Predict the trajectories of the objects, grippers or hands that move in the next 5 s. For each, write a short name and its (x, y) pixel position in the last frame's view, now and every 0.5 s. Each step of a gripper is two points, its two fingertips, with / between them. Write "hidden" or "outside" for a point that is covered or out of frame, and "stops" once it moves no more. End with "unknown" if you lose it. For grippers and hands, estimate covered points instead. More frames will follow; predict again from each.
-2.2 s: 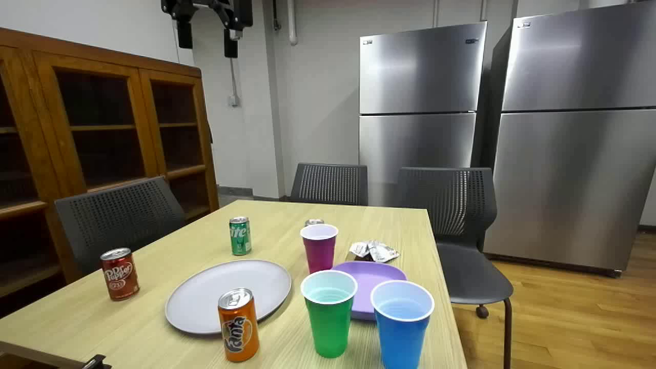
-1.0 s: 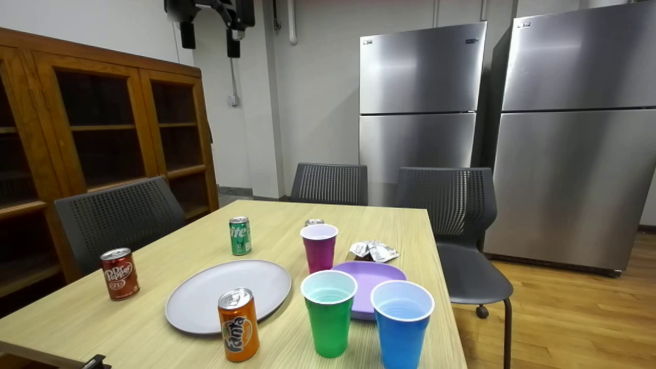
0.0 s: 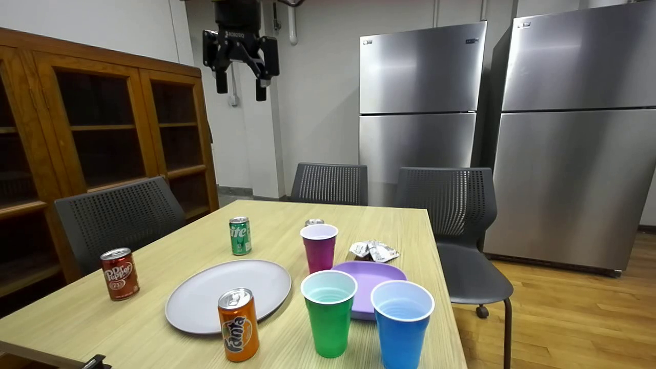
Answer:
gripper: (262, 100)/(225, 94) (280, 119)/(245, 113) (297, 137)/(264, 132) (311, 157)/(280, 153) (319, 175)/(290, 172) (326, 196)/(298, 194) (328, 212)/(303, 209) (329, 224)/(304, 220) (331, 231)/(305, 227) (329, 234)/(306, 230) (326, 235)/(309, 232)

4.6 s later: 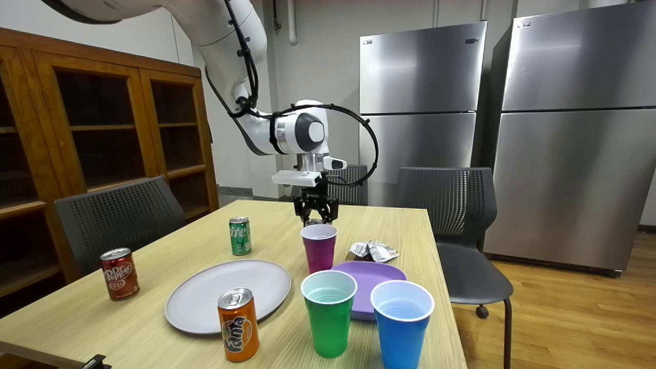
silver Diet Coke can: (315, 238) (315, 236) (316, 235) (320, 224) (330, 218) (346, 221) (356, 232) (366, 243) (370, 252) (374, 261) (376, 265)
gripper: (328, 234)/(308, 231) (326, 235)/(309, 232) (327, 232)/(310, 229) (329, 220)/(312, 217) (339, 213)/(323, 210) (357, 214)/(341, 211) (370, 223)/(353, 219) (378, 237)/(360, 232) (381, 252)/(364, 246) (384, 258)/(368, 250) (387, 262)/(371, 254)

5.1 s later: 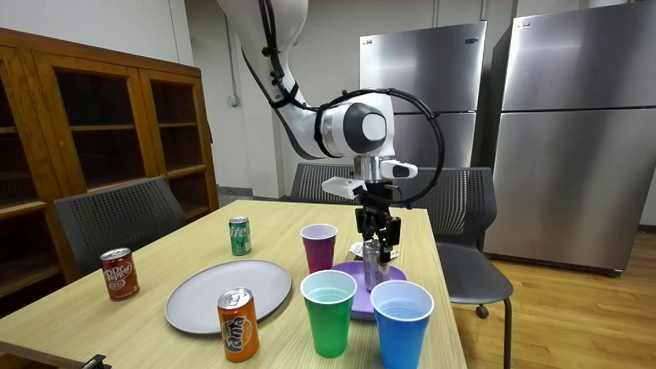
gripper: (387, 263)/(371, 255) (393, 259)/(370, 247) (397, 242)/(374, 231) (390, 215)/(367, 205) (359, 214)/(338, 203) (338, 230)/(318, 218) (337, 240)/(317, 227) (340, 250)/(320, 236) (337, 254)/(326, 246) (333, 245)/(332, 244) (329, 233)/(328, 233)

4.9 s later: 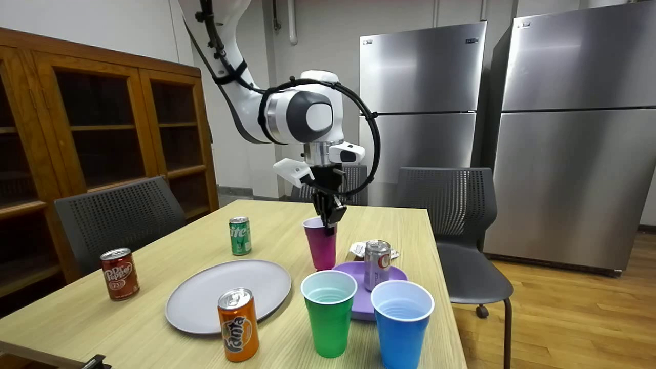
magenta plastic cup: (321, 243) (303, 228) (277, 229) (259, 237) (252, 246) (252, 252) (256, 253) (259, 254) stops
gripper: (330, 236)/(329, 235) (314, 219)/(313, 219) (286, 219)/(285, 219) (268, 229)/(266, 228) (262, 237)/(260, 236) (262, 243)/(261, 243) (266, 243)/(265, 242) (270, 243)/(267, 241) (277, 242)/(262, 233) (282, 225)/(261, 214) (275, 210)/(254, 199)

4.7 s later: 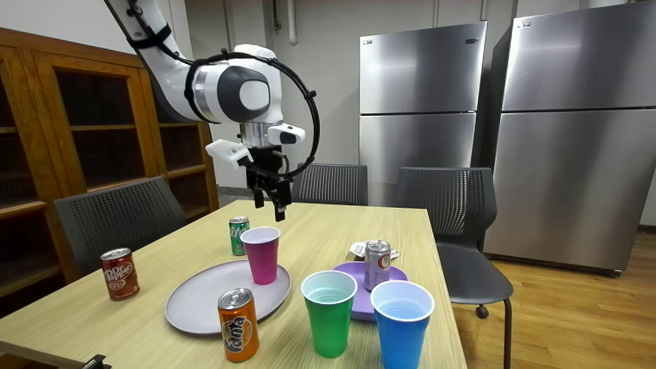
gripper: (281, 220)/(260, 208) (269, 206)/(248, 196) (256, 203)/(233, 193) (258, 205)/(235, 196) (259, 208)/(235, 200) (259, 208)/(234, 202) (254, 213)/(229, 208) (254, 219)/(229, 214) (250, 224)/(224, 220) stops

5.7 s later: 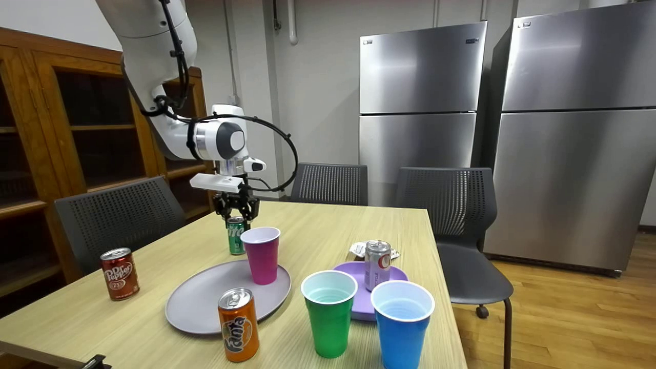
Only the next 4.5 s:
green Sprite can: (237, 236) (240, 231) (256, 221) (281, 220) (299, 223) (311, 234) (324, 243) (336, 247) (343, 249) (347, 252)
gripper: (248, 230)/(230, 228) (249, 226)/(232, 224) (266, 216)/(249, 214) (290, 215)/(274, 213) (308, 219)/(293, 216) (319, 231)/(305, 226) (333, 240)/(319, 234) (345, 244)/(332, 237) (352, 246)/(340, 238) (356, 249)/(344, 240)

